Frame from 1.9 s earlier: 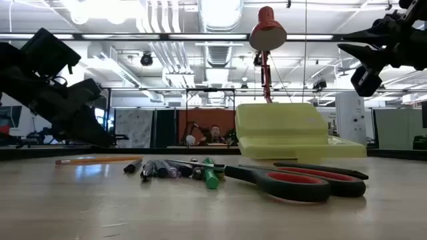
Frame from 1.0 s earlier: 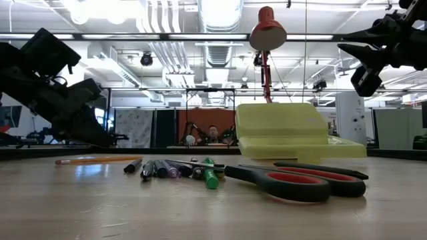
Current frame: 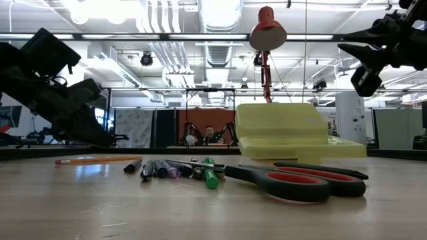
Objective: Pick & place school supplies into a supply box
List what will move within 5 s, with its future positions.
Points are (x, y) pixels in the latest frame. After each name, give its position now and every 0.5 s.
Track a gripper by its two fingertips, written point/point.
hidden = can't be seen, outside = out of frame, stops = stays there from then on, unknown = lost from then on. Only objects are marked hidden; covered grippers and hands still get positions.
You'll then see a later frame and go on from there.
robot's left gripper: (108, 147)/(111, 144) (108, 147)/(111, 144) (108, 147)/(111, 144) (115, 139)/(120, 132) (116, 136)/(122, 128) (127, 117)/(131, 109) (146, 72)/(147, 63) (174, 82)/(177, 73) (198, 87)/(204, 80) (201, 100)/(207, 94) (208, 109)/(214, 103)
robot's right gripper: (341, 40)/(338, 45) (341, 40)/(338, 45) (332, 41)/(331, 46) (326, 41)/(325, 46) (324, 50)/(324, 54) (324, 74)/(325, 78) (328, 78)/(330, 81) (369, 108)/(374, 109) (351, 116)/(363, 125) (348, 119)/(360, 128) (331, 128)/(342, 136)

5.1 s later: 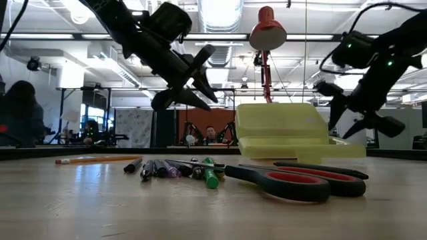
yellow plastic supply box: (294, 133) (282, 134) (267, 135) (265, 135) (262, 136) (262, 136) (262, 136) (257, 134) (252, 131) (249, 123) (255, 108)
robot's left gripper: (210, 108)/(216, 101) (212, 115)/(218, 110) (216, 137)/(223, 132) (221, 135)/(227, 130) (220, 136)/(226, 131) (219, 138)/(225, 133) (219, 138)/(225, 133) (220, 145)/(227, 140) (222, 143)/(228, 138) (228, 127)/(234, 122) (185, 84)/(191, 80)
robot's right gripper: (331, 133)/(342, 141) (309, 142)/(319, 150) (300, 127)/(309, 136) (294, 115)/(303, 126) (287, 113)/(294, 122) (293, 126)/(307, 139) (287, 117)/(299, 130) (276, 120)/(286, 136) (270, 109)/(278, 125) (273, 102)/(277, 111) (271, 64)/(272, 76)

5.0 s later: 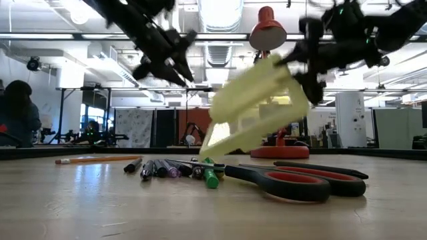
yellow plastic supply box: (255, 108) (245, 61) (219, 91) (204, 133) (204, 147) stops
black and red scissors: (284, 180) (284, 180) (284, 180) (284, 180) (284, 180) (284, 180) (284, 180) (284, 180) (284, 180) (280, 179) (275, 177)
robot's left gripper: (185, 84)/(191, 80) (156, 67)/(161, 61) (143, 57)/(147, 50) (141, 57)/(146, 50) (139, 67)/(144, 61) (130, 102)/(137, 97) (132, 111)/(138, 106) (129, 88)/(136, 80) (117, 86)/(121, 78) (112, 86)/(116, 77) (106, 86)/(109, 77)
robot's right gripper: (271, 64)/(272, 76) (255, 26)/(256, 33) (223, 86)/(224, 81) (220, 141)/(216, 133) (220, 143)/(214, 132) (219, 96)/(219, 90) (271, 94)/(271, 96) (282, 89)/(285, 96) (289, 73)/(306, 89) (288, 119)/(312, 131) (294, 182)/(311, 181)

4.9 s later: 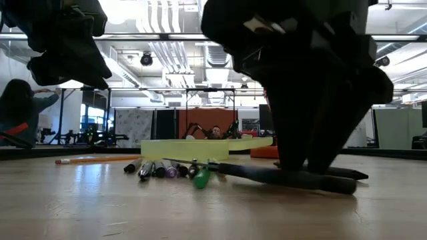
black and red scissors: (275, 177) (277, 177) (279, 179) (280, 68) (207, 82) (204, 116) (196, 130) (193, 143) (192, 149) stops
green marker: (204, 175) (206, 175) (200, 175) (231, 171) stops
yellow marker: (218, 169) (219, 168) (220, 167) (239, 164) stops
robot's left gripper: (106, 86)/(109, 77) (105, 87)/(108, 78) (105, 87)/(108, 78) (98, 69)/(99, 57) (109, 17)/(109, 1) outside outside (135, 5)/outside (134, 12)/(139, 1) (120, 73)/(126, 65) (143, 85)/(146, 82)
robot's right gripper: (293, 178)/(314, 178) (302, 190)/(312, 189) (323, 204)/(327, 202) (283, 70)/(289, 72) (218, 87)/(221, 88) (210, 121)/(212, 122) (211, 138)/(212, 139) (205, 140)/(208, 142) (201, 124)/(209, 128) (216, 96)/(223, 99) (251, 77)/(255, 77)

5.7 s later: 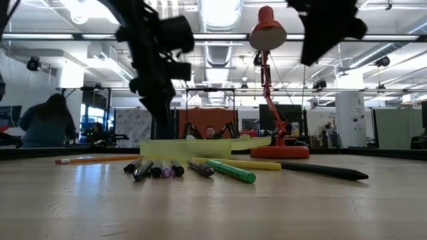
black pen: (322, 170) (322, 170) (322, 170) (322, 170) (322, 170) (322, 170) (296, 136) (251, 108) (202, 124) hidden hidden
yellow marker: (239, 164) (239, 164) (239, 164) (239, 164) (239, 164) (239, 164) (232, 164) (225, 165) stops
robot's left gripper: (168, 128)/(166, 128) (173, 148)/(173, 148) (177, 148)/(177, 148) (163, 114)/(163, 114) (117, 118)/(117, 118) (100, 121)/(100, 121) (99, 116)/(99, 116) (82, 133)/(82, 133) (96, 128)/(96, 128) (90, 137)/(99, 134) (87, 162)/(98, 163)
robot's right gripper: (304, 65)/(308, 66) (326, 86)/(330, 87) (323, 87)/(327, 87) (321, 90)/(325, 91) (328, 113)/(342, 118) (302, 170)/(324, 168) (304, 184)/(304, 184) (231, 99)/(231, 99) (196, 122)/(198, 123) (189, 105)/(199, 109) (211, 90)/(222, 92)

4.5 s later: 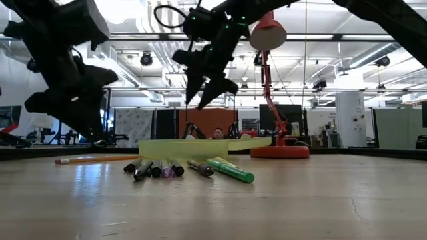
orange pencil: (99, 160) (99, 160) (87, 155) (80, 152) (95, 158) (105, 162) (98, 162) (80, 163) (58, 164) (53, 167) (53, 168)
robot's left gripper: (90, 137)/(99, 134) (87, 162)/(98, 163) (84, 173)/(84, 174) (81, 134)/(81, 134) (127, 92)/(127, 92) (110, 141)/(113, 139) (101, 174)/(109, 175) (67, 182)/(67, 182) (22, 168)/(22, 168) (21, 138)/(21, 138) (15, 139)/(15, 139)
robot's right gripper: (189, 105)/(199, 109) (211, 90)/(222, 92) (253, 43)/(261, 45) (287, 23)/(295, 27) (291, 28)/(298, 31) (289, 35)/(296, 37) (291, 38)/(298, 40) (291, 39)/(298, 41) (267, 30)/(271, 33) outside/(224, 5) (130, 2)/(135, 14)

